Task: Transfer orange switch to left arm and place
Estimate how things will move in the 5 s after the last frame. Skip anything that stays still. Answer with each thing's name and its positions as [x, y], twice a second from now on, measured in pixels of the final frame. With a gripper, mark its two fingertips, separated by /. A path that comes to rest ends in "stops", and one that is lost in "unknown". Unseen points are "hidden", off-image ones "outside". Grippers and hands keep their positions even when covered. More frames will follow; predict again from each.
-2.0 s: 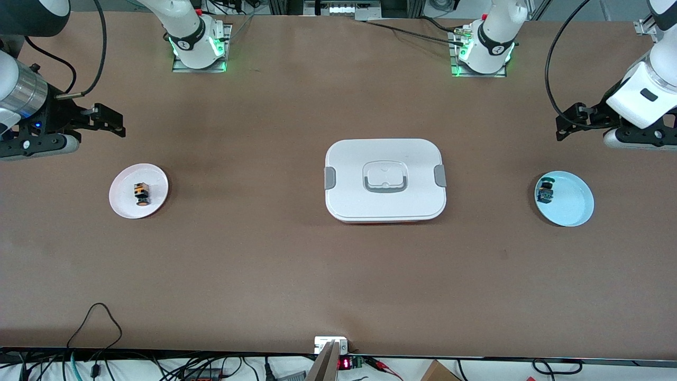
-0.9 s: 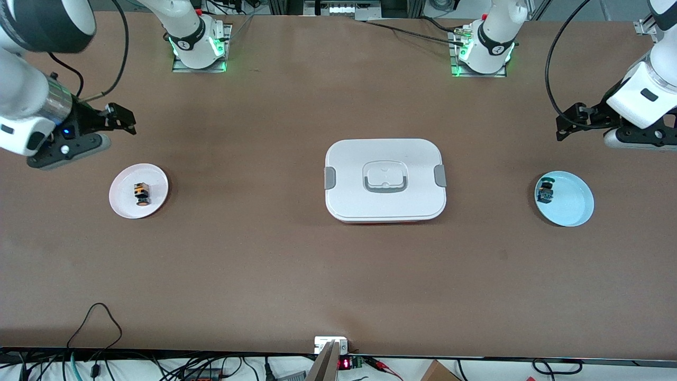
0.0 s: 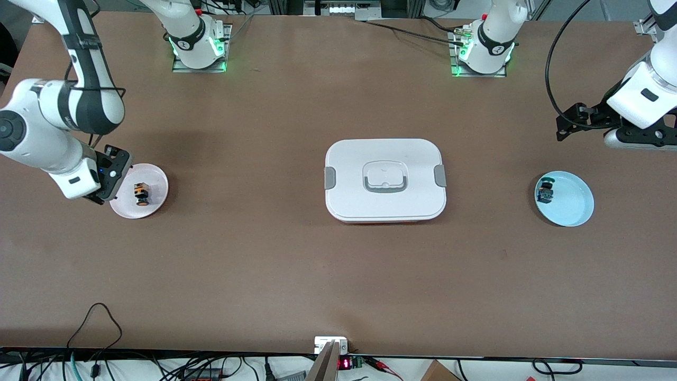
orange and black switch: [142, 194] [142, 194] [142, 194] [142, 194] [142, 194] [142, 194] [142, 194] [146, 189] [172, 173] [230, 143] [281, 124]
robot's left gripper: [559, 138]/[603, 140] [559, 137]/[602, 139] [559, 137]/[602, 139] [559, 137]/[602, 139] [559, 137]/[602, 139] [559, 135]/[602, 137] [559, 135]/[601, 137] [559, 135]/[602, 137] [561, 135]/[604, 137] [554, 133]/[595, 135] [515, 113]/[544, 118]
robot's right gripper: [112, 196]/[127, 168] [128, 204]/[135, 177] [131, 207]/[133, 181] [132, 206]/[133, 180] [135, 206]/[136, 180] [140, 206]/[141, 181] [141, 204]/[141, 185] [145, 204]/[145, 184] [174, 184]/[173, 161] [235, 155]/[231, 130] [286, 140]/[282, 109]

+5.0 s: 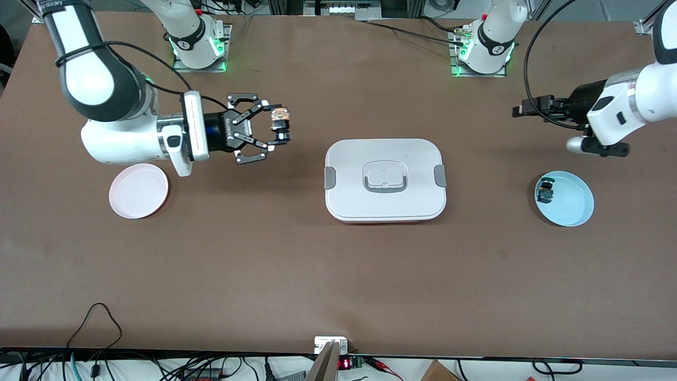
orange and black switch: [280, 124] [337, 123] [368, 135] [392, 132] [393, 133] [397, 127] [401, 121] [402, 120] [402, 120] [402, 120] [408, 120]
robot's left gripper: [516, 114]/[545, 119] [471, 89]/[482, 103] [436, 90]/[430, 110] [410, 129]/[399, 146] [404, 126]/[393, 143] [386, 118]/[381, 128] [383, 119]/[380, 124] stops
robot's right gripper: [285, 140]/[281, 109] [341, 143]/[343, 110] [361, 160]/[367, 128] [392, 151]/[399, 120] [394, 151]/[401, 118] [403, 143]/[410, 110] [406, 141]/[412, 108] [406, 141]/[413, 107] [406, 141]/[413, 107] [406, 140]/[413, 107] [398, 149]/[408, 106]

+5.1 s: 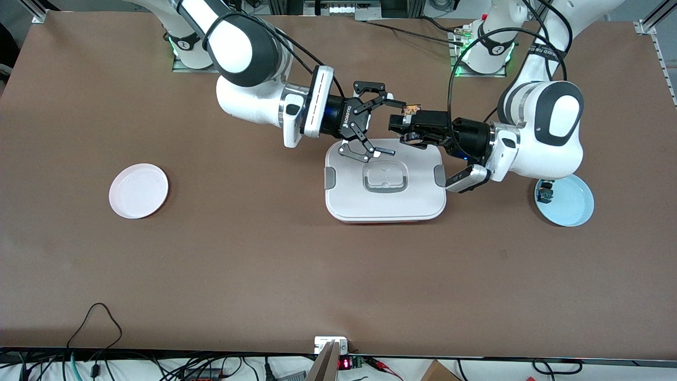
orange and black switch: [409, 121] [422, 124] [468, 140] [525, 162] [548, 164] hidden hidden hidden [570, 199] stops
robot's left gripper: [389, 119]/[386, 124] [398, 123]/[395, 128] [443, 134]/[442, 139] [502, 160]/[505, 164] [545, 164]/[552, 168] [581, 182]/[586, 188] [575, 194]/[579, 201] [568, 194]/[573, 205] [572, 183]/[584, 208] [608, 166]/[624, 196] [571, 152]/[599, 175]
robot's right gripper: [396, 151]/[406, 107] [383, 163]/[394, 118] [350, 175]/[357, 127] [268, 163]/[265, 113] [188, 136]/[179, 89] [161, 122]/[150, 76] [132, 96]/[118, 48] [45, 51]/outside [12, 7]/outside outside/[47, 4] outside/[39, 30]

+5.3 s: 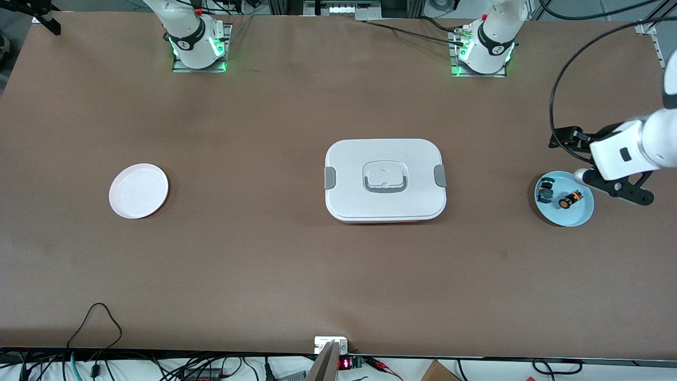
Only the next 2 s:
robot's left gripper: [552, 144]/[589, 158] [561, 142]/[605, 144] [568, 143]/[610, 144] [563, 141]/[605, 142] [562, 138]/[604, 139]
robot's right gripper: [2, 41]/[58, 32] [31, 63]/[79, 55] [84, 114]/[124, 110] [84, 121]/[124, 116] [84, 123]/[124, 119]

